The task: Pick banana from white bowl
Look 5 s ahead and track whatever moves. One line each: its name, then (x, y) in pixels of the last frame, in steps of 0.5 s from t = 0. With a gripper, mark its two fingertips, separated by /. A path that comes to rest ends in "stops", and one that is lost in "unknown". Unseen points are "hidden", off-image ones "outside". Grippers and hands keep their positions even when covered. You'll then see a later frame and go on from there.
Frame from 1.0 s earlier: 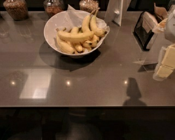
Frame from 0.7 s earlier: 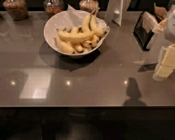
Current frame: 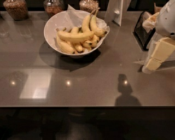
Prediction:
robot gripper: (146, 72)/(144, 25) (130, 61)/(128, 18) (114, 51)/(113, 10) (98, 50)/(98, 11) (81, 49)/(83, 12) (75, 51)/(74, 17) (73, 51)/(72, 22) (75, 49)/(73, 26) (76, 48)/(74, 30) (76, 47)/(74, 32) (77, 45)/(75, 33)

